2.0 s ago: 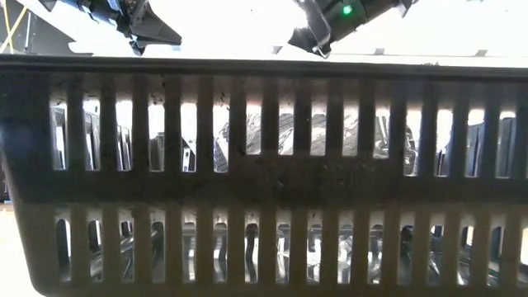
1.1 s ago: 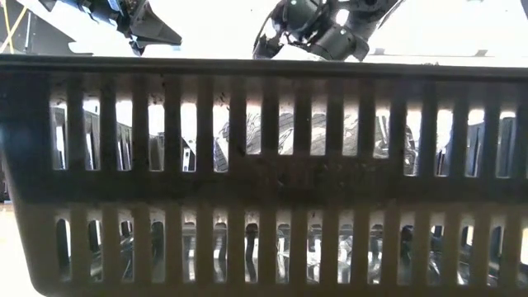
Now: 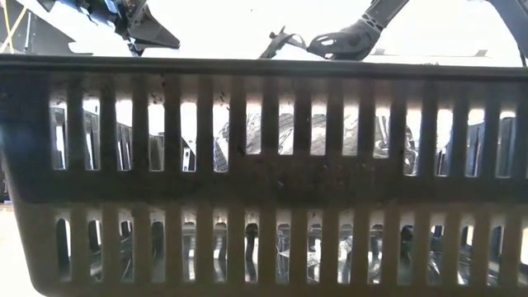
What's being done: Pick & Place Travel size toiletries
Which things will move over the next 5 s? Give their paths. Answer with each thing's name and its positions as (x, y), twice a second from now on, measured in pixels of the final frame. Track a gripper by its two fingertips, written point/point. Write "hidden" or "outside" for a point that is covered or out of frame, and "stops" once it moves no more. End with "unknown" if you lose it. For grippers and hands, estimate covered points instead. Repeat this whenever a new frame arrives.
right gripper: (284, 201)/(318, 210) (286, 205)/(318, 212) (289, 208)/(317, 214) (293, 209)/(313, 214) (296, 210)/(309, 213) (299, 210)/(307, 213) (299, 210)/(307, 213) (299, 210)/(307, 213) (299, 210)/(307, 213) (298, 186)/(307, 188) (322, 133)/(331, 136)

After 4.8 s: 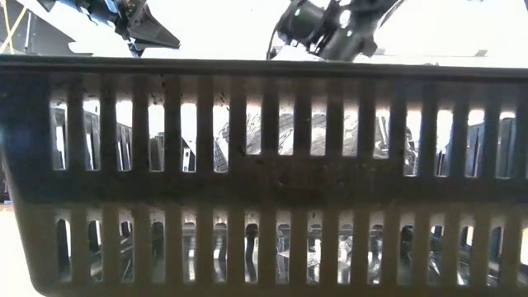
patterned clear plastic bag: (312, 180) (307, 183) (301, 189) stops
right gripper: (297, 148)/(306, 152) (358, 111)/(368, 112) (406, 130)/(415, 131) (425, 158)/(436, 160) (410, 143)/(444, 147) (366, 81)/(381, 86) (331, 57)/(336, 62) (309, 67)/(320, 77) (316, 101)/(336, 111) (329, 140)/(358, 149) (337, 164)/(371, 172)

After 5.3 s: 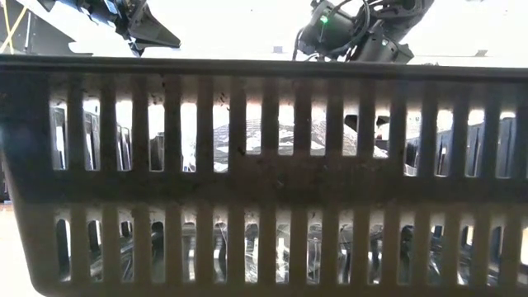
left gripper: (181, 42)/(179, 47) (180, 43)/(178, 48) (180, 43)/(178, 48) (180, 43)/(178, 48) (180, 43)/(178, 48) (185, 45)/(181, 53) (200, 49)/(190, 68) (229, 57)/(212, 91) (240, 65)/(224, 99) (243, 67)/(231, 96) (240, 72)/(235, 84)
right gripper: (337, 165)/(371, 173) (327, 193)/(359, 202) (332, 200)/(348, 205) (335, 201)/(345, 205) (339, 179)/(348, 182) (322, 137)/(330, 141) (277, 95)/(283, 100) (269, 89)/(275, 94) stops

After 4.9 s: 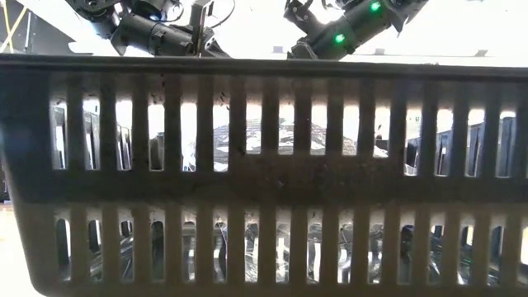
left gripper: (240, 72)/(235, 85) (238, 73)/(234, 81) (232, 53)/(228, 58) (199, 53)/(194, 56) (147, 67)/(141, 69) (96, 81)/(88, 82) (114, 77)/(107, 78) (149, 68)/(143, 71) (182, 59)/(179, 64) (190, 86)/(184, 90) (192, 89)/(186, 92)
right gripper: (269, 89)/(275, 94) (264, 83)/(280, 97) (278, 77)/(296, 92) (283, 76)/(302, 92) (283, 79)/(301, 95) (282, 82)/(300, 98) (283, 85)/(301, 100) (284, 87)/(302, 103) (284, 88)/(302, 103) (283, 84)/(302, 100) (292, 90)/(311, 104)

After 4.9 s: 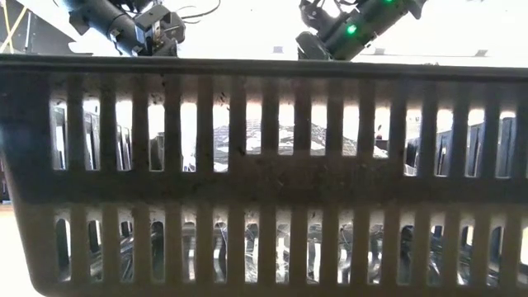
right gripper: (282, 83)/(300, 98) (330, 119)/(355, 130) (377, 155)/(411, 161) (408, 185)/(446, 188) (409, 200)/(447, 202) (404, 201)/(442, 204) (384, 200)/(419, 207) (364, 199)/(395, 209) (358, 201)/(388, 213) (361, 213)/(383, 222) (362, 221)/(375, 227)

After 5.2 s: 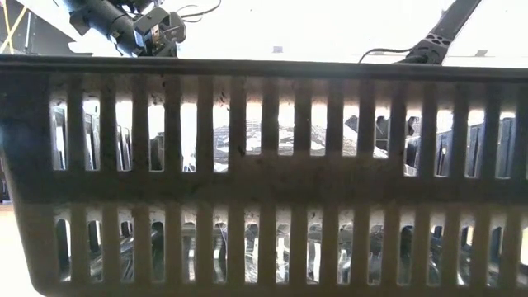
right gripper: (363, 223)/(372, 227) (356, 196)/(365, 201) (332, 142)/(340, 148) (313, 99)/(319, 105) (292, 76)/(297, 83) (269, 84)/(274, 91) (258, 108)/(263, 114) (263, 104)/(270, 115) (273, 94)/(282, 109) (297, 86)/(308, 101) (319, 121)/(339, 134)

